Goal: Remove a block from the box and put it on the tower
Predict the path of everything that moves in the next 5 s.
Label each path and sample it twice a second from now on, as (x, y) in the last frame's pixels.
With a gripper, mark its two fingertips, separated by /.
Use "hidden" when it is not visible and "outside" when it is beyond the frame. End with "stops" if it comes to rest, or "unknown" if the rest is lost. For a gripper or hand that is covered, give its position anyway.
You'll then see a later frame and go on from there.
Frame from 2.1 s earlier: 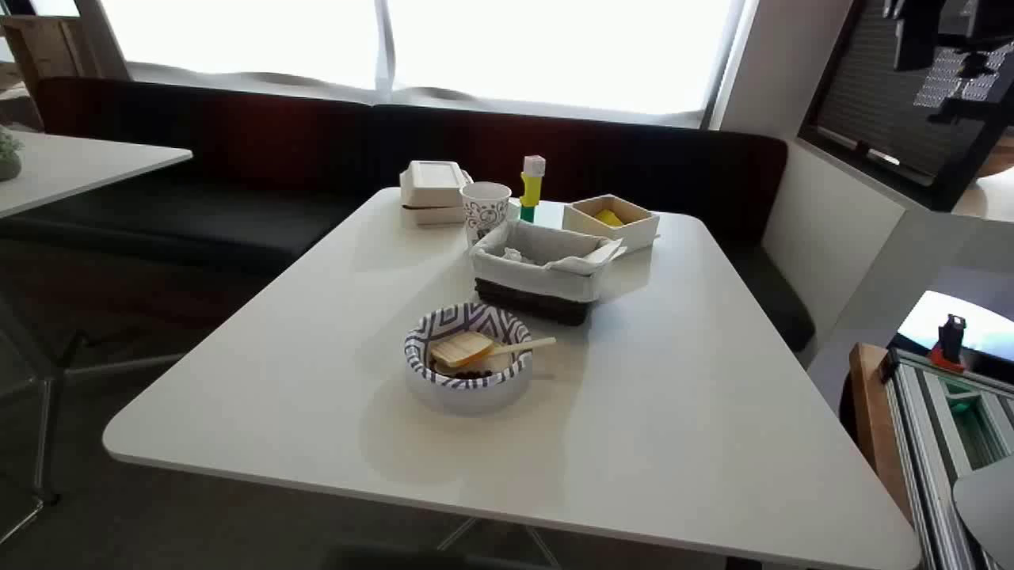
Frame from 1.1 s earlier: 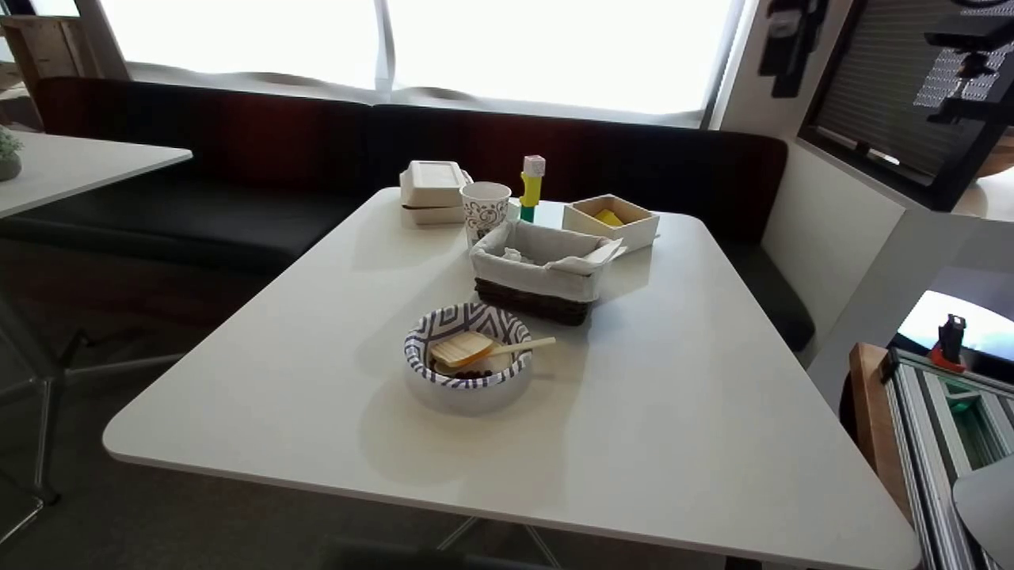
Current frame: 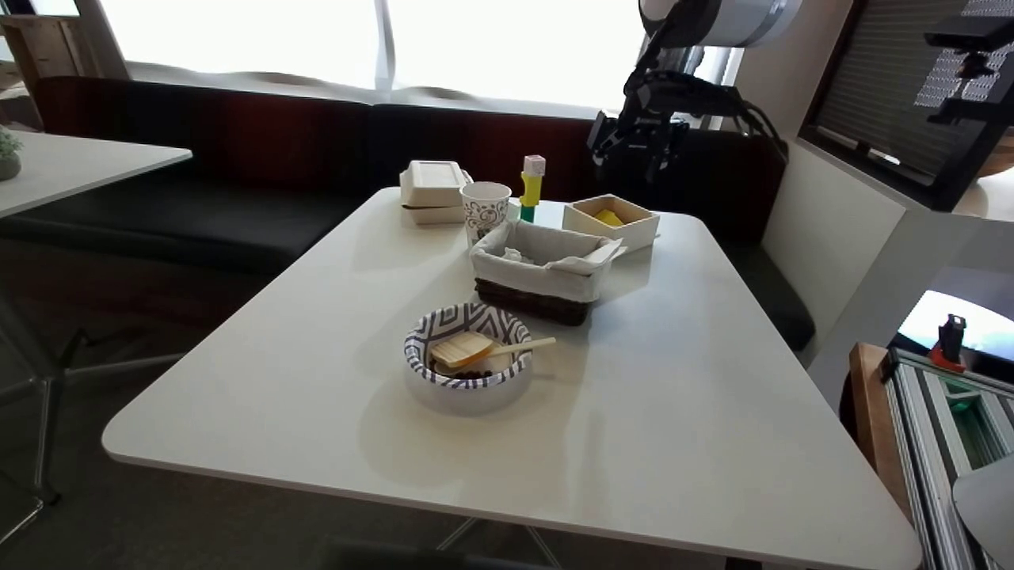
gripper: (648, 180)/(601, 178) (646, 172)/(599, 169) (635, 173)/(589, 170) (629, 192)/(585, 191) (630, 201)/(587, 202) (630, 199)/(587, 201) (633, 192)/(589, 193) (635, 202)/(591, 204) (634, 208)/(590, 211) (632, 215)/(594, 217) (629, 217)/(596, 219)

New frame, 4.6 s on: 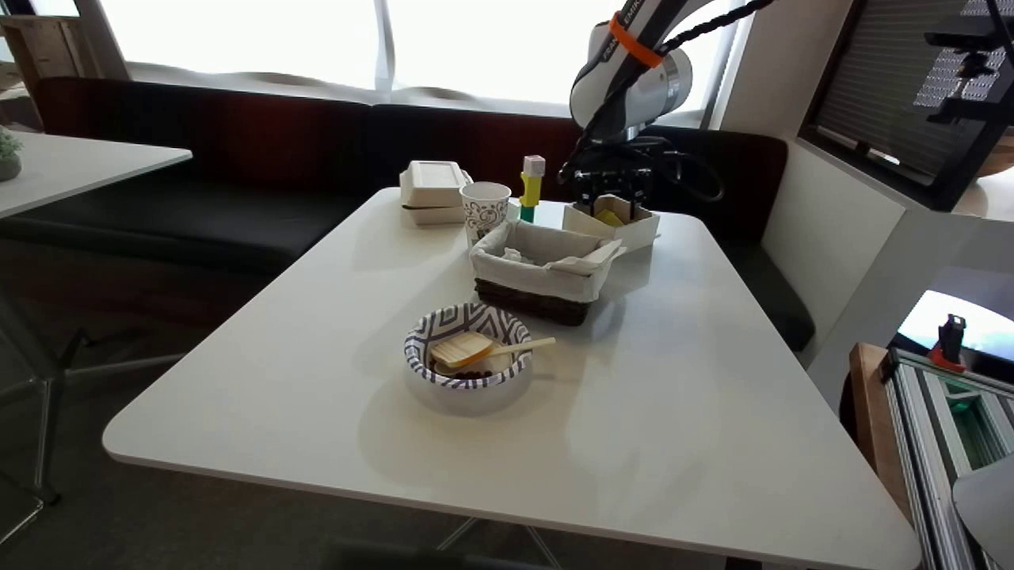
yellow block: (610, 218) (610, 218) (610, 218) (610, 216) (609, 205) (607, 194) (598, 178) (575, 158) (552, 137) (542, 132) (538, 138)
gripper: (631, 216)/(595, 219) (628, 217)/(597, 219) (624, 218)/(602, 219) (620, 218)/(604, 219) (618, 208)/(601, 209) (617, 186)/(601, 186) (609, 169)/(592, 167) (573, 131)/(557, 125) (551, 123)/(534, 116) (547, 121)/(531, 114) (546, 130)/(529, 123)

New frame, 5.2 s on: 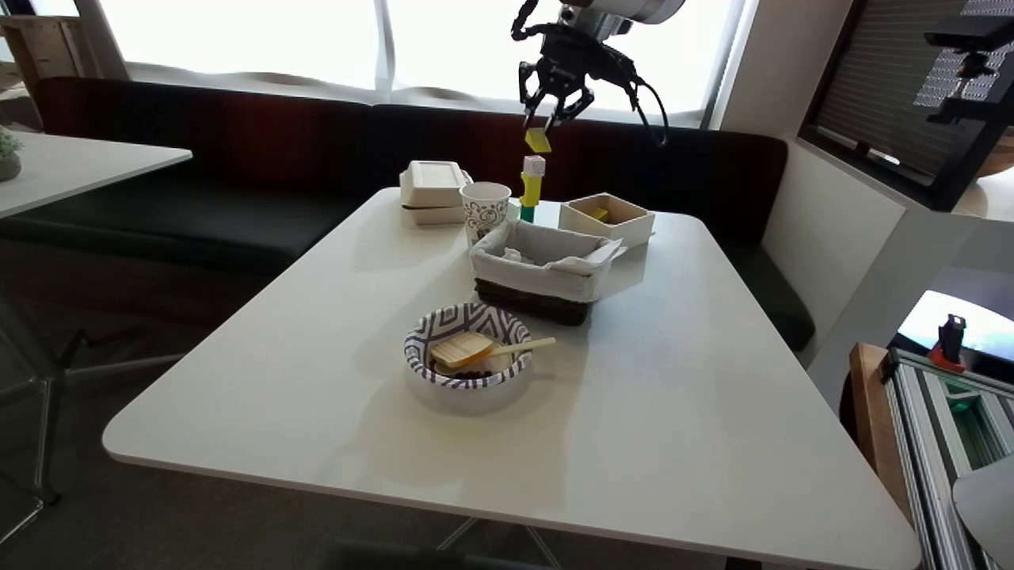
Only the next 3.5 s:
gripper: (545, 133)/(529, 127) (543, 139)/(526, 133) (541, 142)/(525, 137) (541, 144)/(525, 139) (541, 147)/(525, 142) (546, 148)/(522, 140) (559, 143)/(516, 130) (579, 108)/(534, 101)

